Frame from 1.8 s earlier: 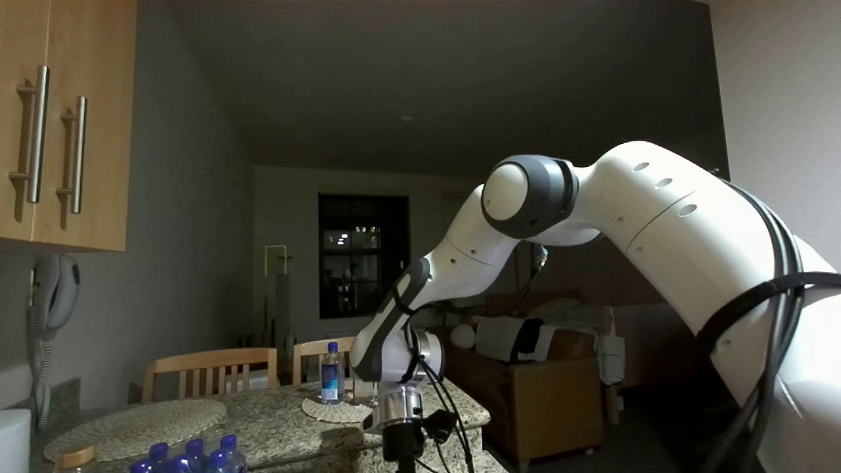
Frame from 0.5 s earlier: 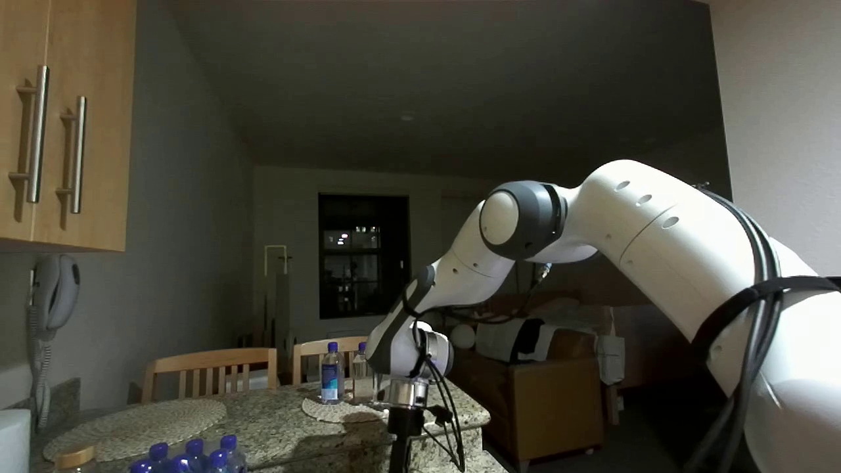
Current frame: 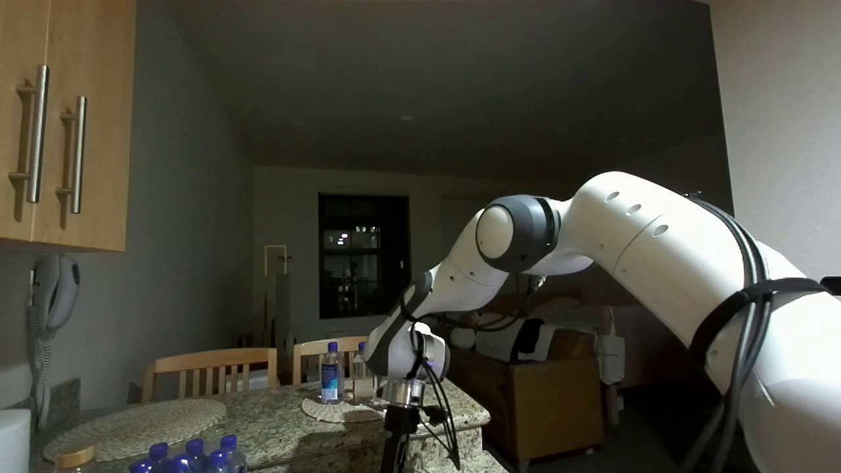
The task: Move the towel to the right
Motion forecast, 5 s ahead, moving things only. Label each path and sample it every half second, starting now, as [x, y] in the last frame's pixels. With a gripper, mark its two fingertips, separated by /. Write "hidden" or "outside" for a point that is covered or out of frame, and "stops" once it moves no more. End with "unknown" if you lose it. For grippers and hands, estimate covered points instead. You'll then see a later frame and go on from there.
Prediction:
gripper: outside outside [395, 469]/outside outside outside outside [417, 453]/[415, 454] [440, 440]/[439, 440] [437, 455]/[430, 456] [429, 470]/outside outside

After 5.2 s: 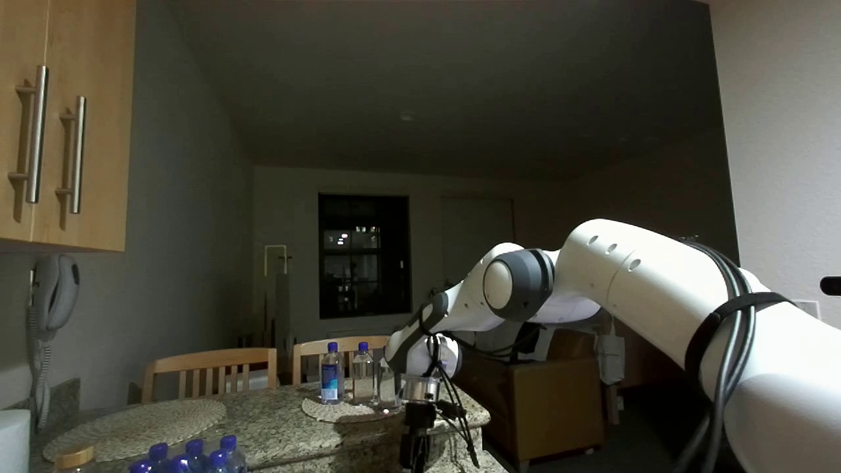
gripper: outside [419, 471]/outside outside outside [387, 468]/[373, 469] [390, 457]/[375, 458] [400, 472]/outside outside outside [419, 472]/[417, 472] [443, 456]/[441, 456]

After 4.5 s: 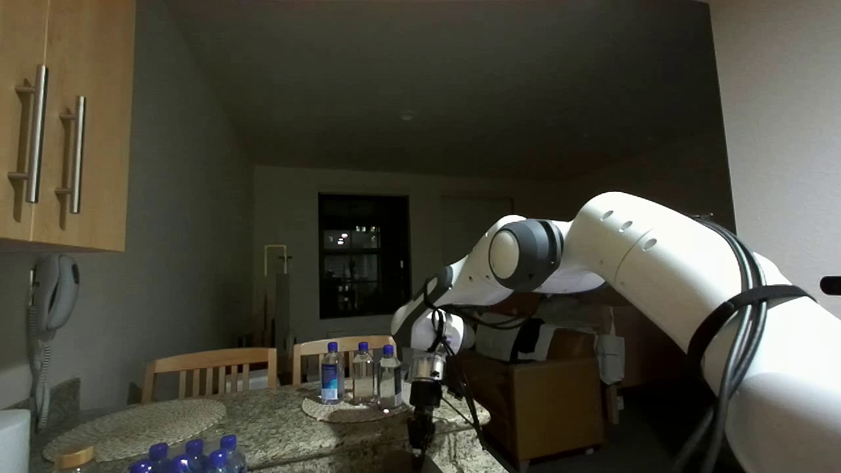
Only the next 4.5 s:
gripper: [420, 470]/[418, 470] [445, 456]/[444, 456] [485, 462]/[483, 463] [498, 469]/[495, 470] [495, 451]/[485, 456] [477, 409]/[464, 416] [459, 382]/[444, 391] [453, 374]/[437, 387] [456, 391]/[438, 411] [462, 393]/[443, 414]

